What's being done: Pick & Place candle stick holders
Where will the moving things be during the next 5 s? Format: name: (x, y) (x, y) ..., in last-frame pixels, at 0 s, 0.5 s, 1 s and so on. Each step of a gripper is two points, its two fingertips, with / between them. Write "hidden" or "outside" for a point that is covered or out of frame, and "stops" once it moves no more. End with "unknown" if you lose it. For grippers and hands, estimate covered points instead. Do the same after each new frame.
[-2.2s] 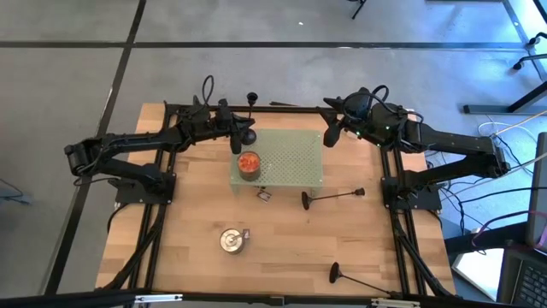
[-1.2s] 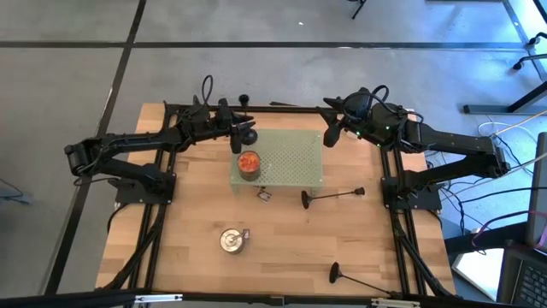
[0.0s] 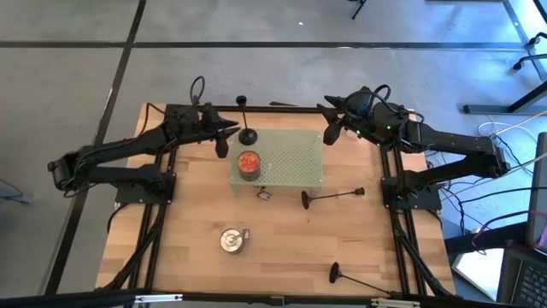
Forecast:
robot's left gripper: (239, 124)/(241, 128) (235, 130)/(235, 130) (233, 137)/(233, 137) (236, 137)/(236, 137) (238, 137)/(238, 137) (238, 138)/(238, 138) (242, 139)/(242, 139) (239, 127)/(239, 127) (228, 122)/(228, 122) (208, 143)/(209, 143) (202, 156)/(202, 156)
robot's right gripper: (317, 105)/(324, 97) (317, 106)/(325, 99) (316, 110)/(323, 104) (316, 111)/(323, 105) (316, 111)/(323, 105) (316, 111)/(323, 105) (316, 111)/(323, 105) (316, 111)/(323, 105) (310, 123)/(315, 116) (307, 156)/(308, 148) (309, 183)/(308, 174)

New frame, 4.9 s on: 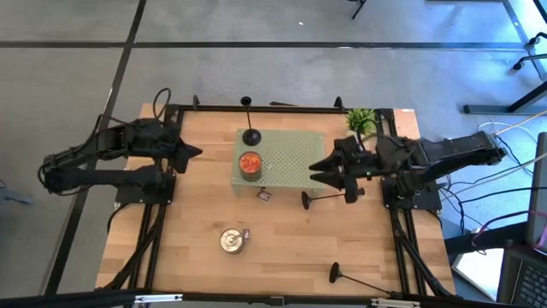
robot's left gripper: (203, 152)/(203, 152) (199, 178)/(199, 178) (196, 199)/(196, 199) (197, 227)/(196, 227) (197, 240)/(197, 240) (208, 244)/(208, 244) (208, 245)/(208, 245) (207, 224)/(207, 224) stops
robot's right gripper: (309, 178)/(308, 169) (294, 210)/(293, 201) (274, 249)/(272, 238) (269, 306)/(261, 291) outside (241, 304)/(244, 292) (244, 254)/(250, 248) (254, 224)/(261, 220) (253, 204)/(262, 199) (254, 193)/(263, 189) (251, 191)/(260, 187)

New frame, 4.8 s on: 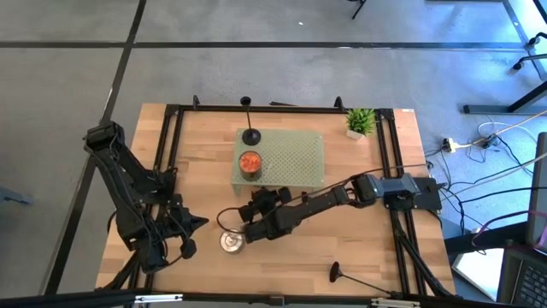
robot's left gripper: (209, 220)/(209, 220) (207, 223)/(207, 223) (209, 225)/(209, 225) (201, 241)/(201, 241) stops
robot's right gripper: (253, 191)/(262, 187) (253, 192)/(262, 188) (253, 192)/(262, 188) (259, 192)/(268, 189) (261, 194)/(271, 191) (266, 189)/(276, 186) (262, 188)/(271, 185) (259, 193)/(268, 190) (253, 193)/(263, 189) (250, 190)/(259, 187) (246, 187)/(255, 184)

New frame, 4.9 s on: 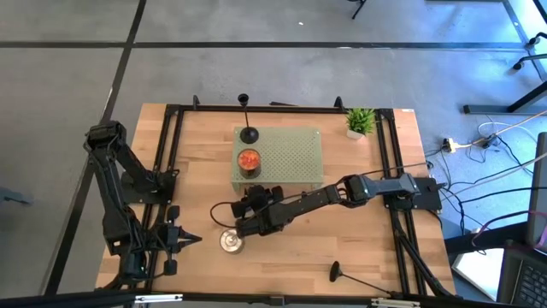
silver lidded jar with tag: (256, 176) hidden hidden hidden hidden (250, 177) (254, 182) (257, 189) (263, 208) (274, 226) (285, 231)
robot's left gripper: (202, 239)/(202, 239) (201, 240)/(201, 240) (201, 240)/(201, 240) (201, 239)/(201, 239) (201, 239)/(201, 239) (202, 239)/(202, 239) (202, 240)/(202, 240) (203, 241)/(203, 241) (202, 249)/(202, 249) (202, 255)/(202, 255) (196, 262)/(196, 262)
robot's right gripper: (246, 188)/(255, 184) (247, 185)/(256, 181) (248, 182)/(256, 179) (251, 179)/(256, 177) (254, 176)/(256, 176) (258, 180)/(258, 180) (265, 185)/(265, 185) (269, 197)/(269, 197) (276, 219)/(276, 219) (284, 228)/(284, 228) (286, 225)/(286, 225)

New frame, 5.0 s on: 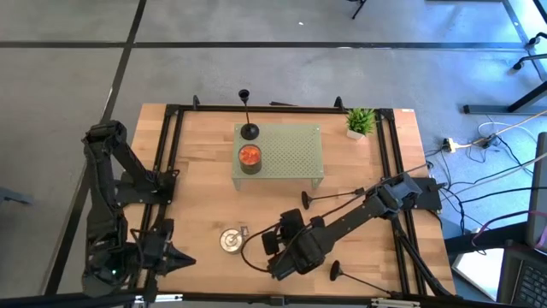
silver lidded jar with tag: (285, 231) hidden (297, 256) stops
robot's left gripper: (196, 262)/(196, 262) (188, 278)/(188, 278) (211, 274)/(211, 274) (231, 263)/(231, 263) (233, 245)/(233, 245) (234, 228)/(234, 228) (233, 229)/(233, 229) (233, 229)/(233, 229) (237, 226)/(237, 226) stops
robot's right gripper: (286, 225)/(286, 225) (283, 236)/(283, 236) (294, 257)/(294, 257) (314, 282)/(314, 281) (319, 262)/(323, 259) (307, 250)/(319, 244) (300, 249)/(312, 244) (300, 264)/(312, 258) (331, 266)/(342, 257) (314, 246)/(324, 240) (316, 255)/(327, 251)

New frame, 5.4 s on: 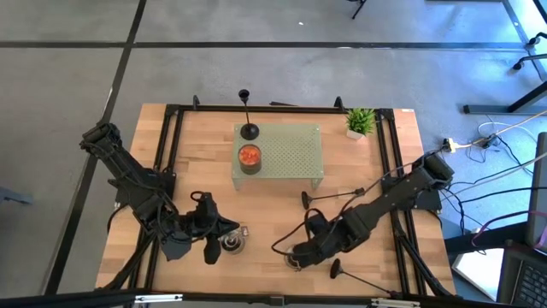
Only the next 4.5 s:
silver lidded jar with tag: (297, 256) (297, 256) (297, 256) (297, 256) (297, 256) (297, 256) (296, 254) (293, 235) (291, 201) (288, 178)
robot's right gripper: (307, 257)/(318, 252) (302, 256)/(313, 251) (302, 254)/(313, 249) (303, 252)/(312, 248) (300, 254)/(308, 250) (306, 253)/(309, 252) (310, 248)/(310, 248) (307, 229)/(307, 229) (305, 192)/(305, 192) (303, 164)/(303, 164)

